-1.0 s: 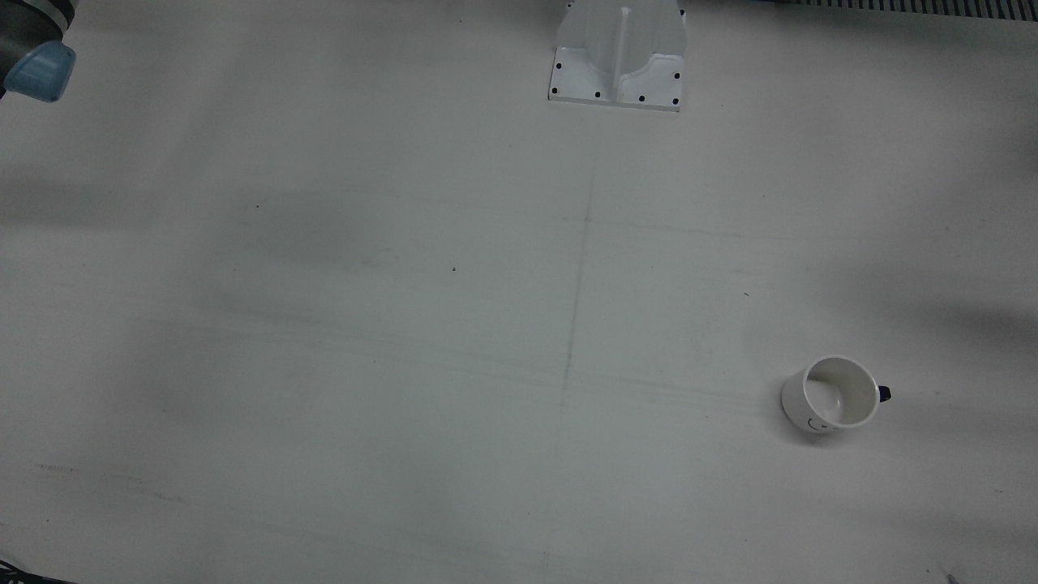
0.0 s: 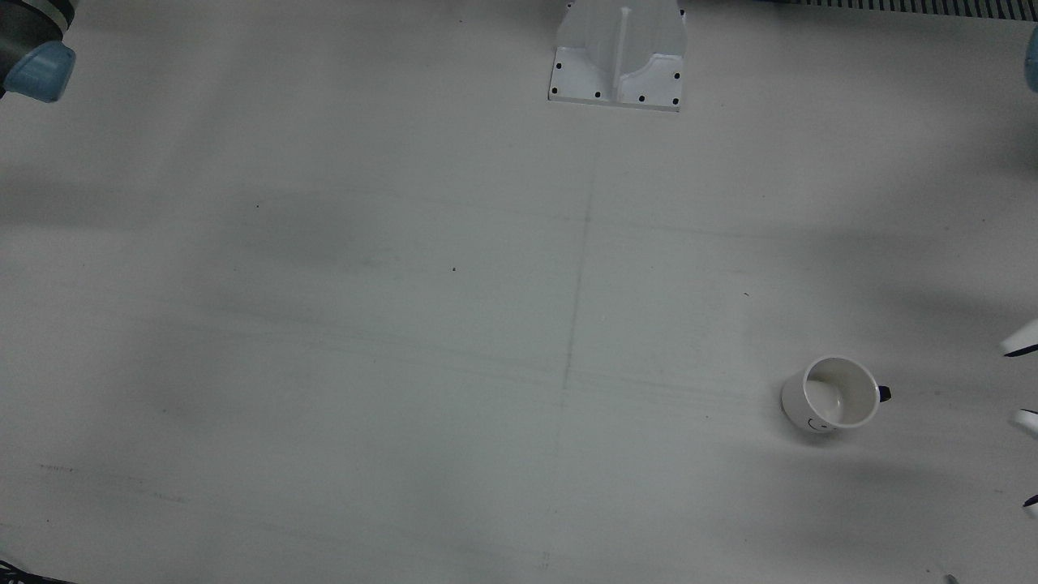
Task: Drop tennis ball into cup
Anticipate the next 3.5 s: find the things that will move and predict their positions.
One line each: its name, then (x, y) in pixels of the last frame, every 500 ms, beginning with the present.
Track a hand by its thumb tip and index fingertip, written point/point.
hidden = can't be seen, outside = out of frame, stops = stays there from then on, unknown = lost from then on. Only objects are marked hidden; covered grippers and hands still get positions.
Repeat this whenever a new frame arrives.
yellow tennis ball: hidden hidden (989, 342) (980, 344) (969, 347) (948, 353) (869, 379) (826, 393)
white five-fingered robot hand: (1004, 349)/(1015, 419) (962, 332)/(962, 401) (919, 315)/(908, 383) (906, 301)/(906, 408) (899, 288)/(915, 444) (895, 276)/(925, 476) (901, 265)/(941, 488) (905, 260)/(949, 495)

